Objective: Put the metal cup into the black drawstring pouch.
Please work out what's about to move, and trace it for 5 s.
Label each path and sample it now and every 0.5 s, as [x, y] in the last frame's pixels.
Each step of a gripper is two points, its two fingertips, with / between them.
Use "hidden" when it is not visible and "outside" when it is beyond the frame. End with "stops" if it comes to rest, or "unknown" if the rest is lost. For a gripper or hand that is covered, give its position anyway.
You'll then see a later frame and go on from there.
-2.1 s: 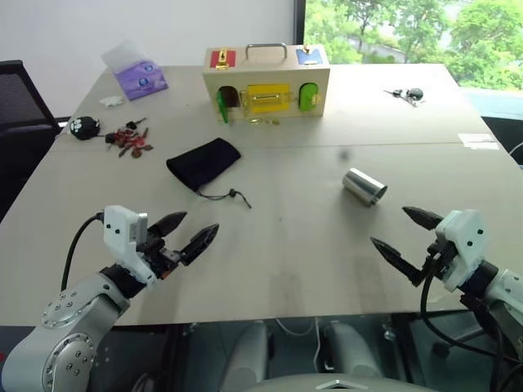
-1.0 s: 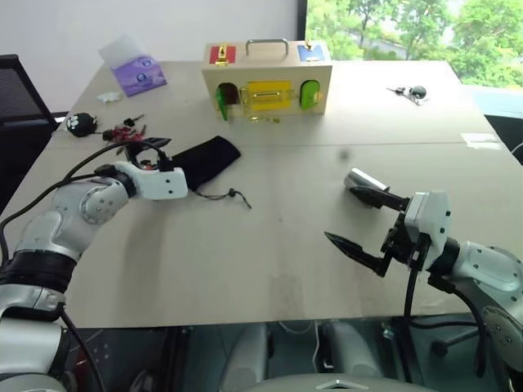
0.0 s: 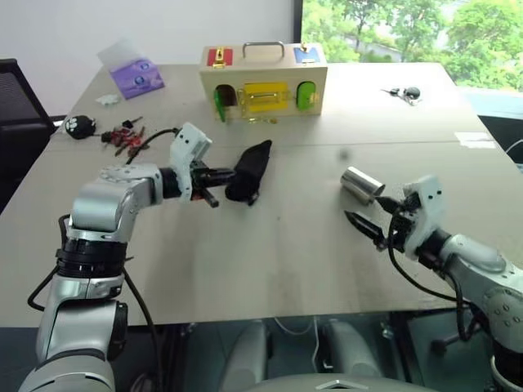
black drawstring pouch: [249, 172] [261, 173] [272, 170] [280, 166] [287, 153] [269, 151] [259, 166] [245, 177] [232, 172] [226, 161] [226, 154]
metal cup: [363, 185] [362, 184] [353, 183] [311, 196] [300, 191] [282, 166] [284, 177] [277, 188] [252, 186] hidden hidden
left gripper: [236, 172]/[235, 177] [255, 173]/[255, 177] [271, 170]/[270, 175] [288, 171]/[287, 176] [295, 175]/[294, 179] [285, 174]/[285, 178] [274, 162]/[274, 166] [259, 181]/[259, 185] [265, 183]/[265, 187] [262, 166]/[263, 170] [259, 147]/[261, 151]
right gripper: [374, 197]/[344, 211] [366, 184]/[354, 190] [356, 186]/[345, 191] [314, 202]/[306, 207] [302, 194]/[293, 198] [290, 168]/[284, 175] [285, 181]/[278, 187] [279, 192]/[272, 199] [251, 187]/[245, 193] [229, 164]/[224, 170] [226, 152]/[221, 159]

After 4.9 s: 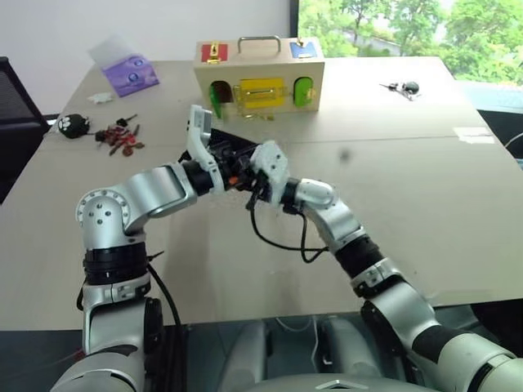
black drawstring pouch: [226, 154] [252, 168] [284, 185] [263, 195] [255, 189] [255, 174] [268, 167] [269, 168] [258, 175] [260, 177] [259, 180]
metal cup: hidden hidden hidden hidden hidden [258, 176] [268, 170] [268, 171] [257, 179] [258, 183] [256, 185]
left gripper: [258, 148]/[260, 152] [270, 152]/[272, 155] [284, 158]/[285, 162] [260, 165]/[261, 168] [252, 163]/[253, 166] [248, 162]/[250, 165] [246, 157]/[247, 160] [247, 145]/[247, 149] [246, 145]/[247, 149] [244, 149]/[245, 152] [240, 153]/[241, 157]
right gripper: [224, 153]/[220, 159] [256, 153]/[250, 174] [293, 154]/[284, 192] [321, 178]/[302, 207] [282, 176]/[265, 206] [268, 165]/[263, 173] [288, 154]/[284, 159] [298, 158]/[292, 168] [300, 170]/[283, 193] [297, 186]/[276, 212] [282, 186]/[263, 213]

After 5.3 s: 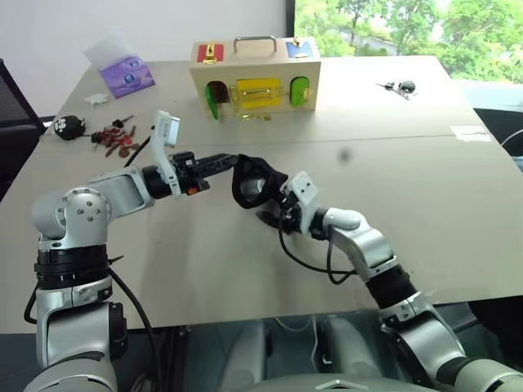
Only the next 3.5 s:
black drawstring pouch: [257, 181] [268, 178] [303, 186] [311, 189] [308, 192] [309, 192] [318, 188] [325, 185]
metal cup: [255, 186] [267, 180] hidden hidden hidden hidden hidden hidden
left gripper: [238, 156]/[239, 159] [246, 160]/[247, 163] [292, 128]/[303, 136] [332, 117]/[343, 126] [332, 143]/[339, 150] [332, 160]/[339, 167] [311, 149]/[328, 163] [253, 155]/[279, 169]
right gripper: [274, 187]/[255, 213] [332, 166]/[329, 170] [339, 94]/[337, 102] [328, 89]/[326, 98] [379, 52]/[377, 60] [429, 69]/[423, 76] [436, 148]/[416, 162] [422, 169]/[386, 189]

